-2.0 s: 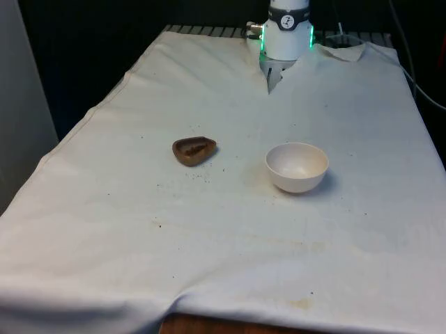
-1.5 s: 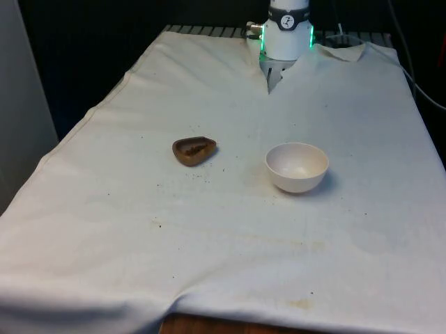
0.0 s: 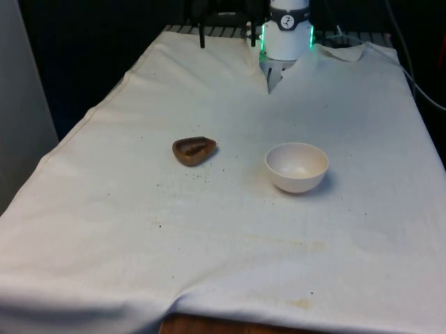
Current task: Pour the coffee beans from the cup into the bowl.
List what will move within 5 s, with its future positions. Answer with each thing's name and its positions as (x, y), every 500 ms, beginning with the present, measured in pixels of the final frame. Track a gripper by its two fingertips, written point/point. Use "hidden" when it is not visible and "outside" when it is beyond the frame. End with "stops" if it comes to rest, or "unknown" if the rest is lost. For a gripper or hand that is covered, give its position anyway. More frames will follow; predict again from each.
black robot gripper: (203, 47)/(253, 46) (187, 62)/(236, 62) (169, 84)/(217, 84) (157, 111)/(205, 110) (156, 129)/(203, 125) (153, 139)/(199, 134) (148, 149)/(194, 142) (144, 156)/(190, 149) (145, 159)/(190, 150) (149, 160)/(188, 151) (160, 161)/(180, 154)

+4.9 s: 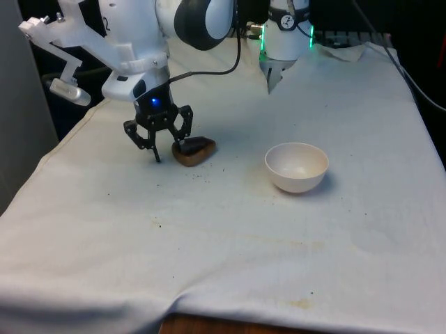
brown wooden cup: (193, 151) (189, 152) (187, 153) (194, 145) (201, 138) (209, 132) (215, 131) (222, 121) (226, 112) (230, 110) (237, 111)
coffee beans: (194, 150) (190, 151) (189, 151) (195, 143) (203, 136) (210, 130) (217, 129) (223, 119) (227, 111) (232, 109) (239, 110)
black robot gripper: (159, 161)/(181, 154) (164, 161)/(176, 155) (166, 159)/(174, 154) (171, 151)/(179, 147) (177, 144)/(185, 140) (184, 139)/(192, 135) (190, 137)/(198, 133) (195, 125)/(204, 122) (198, 116)/(208, 113) (202, 112)/(212, 110) (209, 112)/(219, 110)

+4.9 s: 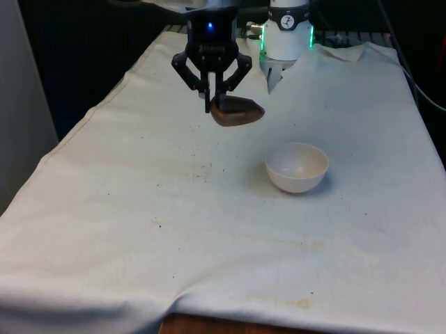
brown wooden cup: (236, 111) (245, 114) (248, 117) (252, 120) (254, 122) (255, 122) (259, 120) (265, 118) (274, 116) (280, 109) (283, 103)
coffee beans: (237, 109) (246, 113) (249, 116) (253, 119) (256, 121) (258, 120) (261, 118) (265, 118) hidden hidden hidden
black robot gripper: (208, 112)/(217, 110) (216, 114)/(226, 112) (220, 115)/(231, 113) (224, 116)/(235, 115) (227, 115)/(238, 115) (230, 112)/(241, 113) (235, 108)/(245, 109) (243, 103)/(252, 106) (254, 98)/(262, 101) (262, 88)/(269, 93) (266, 80)/(273, 86)

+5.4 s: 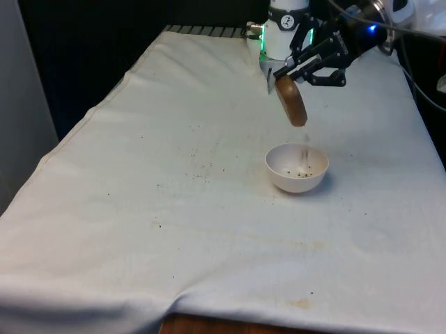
brown wooden cup: (291, 100) (290, 98) (289, 95) (291, 95) (293, 94) (294, 90) (297, 84) (308, 79) (315, 77) stops
coffee beans: (298, 128) (294, 123) (294, 132) (295, 174) stops
black robot gripper: (275, 75)/(282, 81) (274, 72)/(282, 79) (274, 69)/(282, 76) (277, 69)/(286, 76) (281, 67)/(289, 74) (283, 63)/(291, 70) (288, 55)/(296, 62) (301, 50)/(309, 58) (311, 47)/(318, 56) stops

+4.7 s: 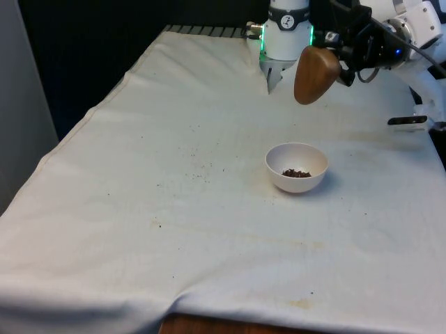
brown wooden cup: (316, 73) (313, 74) (309, 75) (297, 78) (282, 83) (271, 71) (259, 60) (248, 53) (238, 54) (228, 54) (221, 62)
black robot gripper: (312, 44)/(320, 52) (309, 44)/(317, 53) (305, 45)/(312, 54) (292, 48)/(299, 57) (274, 53)/(282, 62) (263, 41)/(270, 50) (251, 29)/(259, 38) (240, 22)/(248, 31) (230, 23)/(237, 32) (221, 24)/(227, 33) (212, 33)/(218, 41)

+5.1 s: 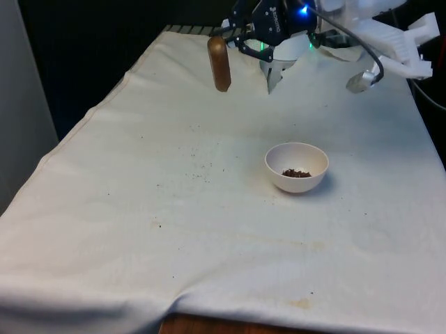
brown wooden cup: (220, 63) (210, 74) (208, 82) (205, 90) (204, 96) (201, 103) (195, 110) (188, 116) (179, 123) (175, 126) (174, 127)
black robot gripper: (210, 35)/(217, 42) (199, 47)/(206, 54) (194, 56)/(202, 63) (191, 67)/(198, 73) (188, 75)/(196, 80) (184, 83)/(193, 88) (176, 92)/(185, 96) (168, 99)/(177, 103) (159, 107)/(169, 110) (155, 112)/(165, 115) (154, 114)/(164, 116)

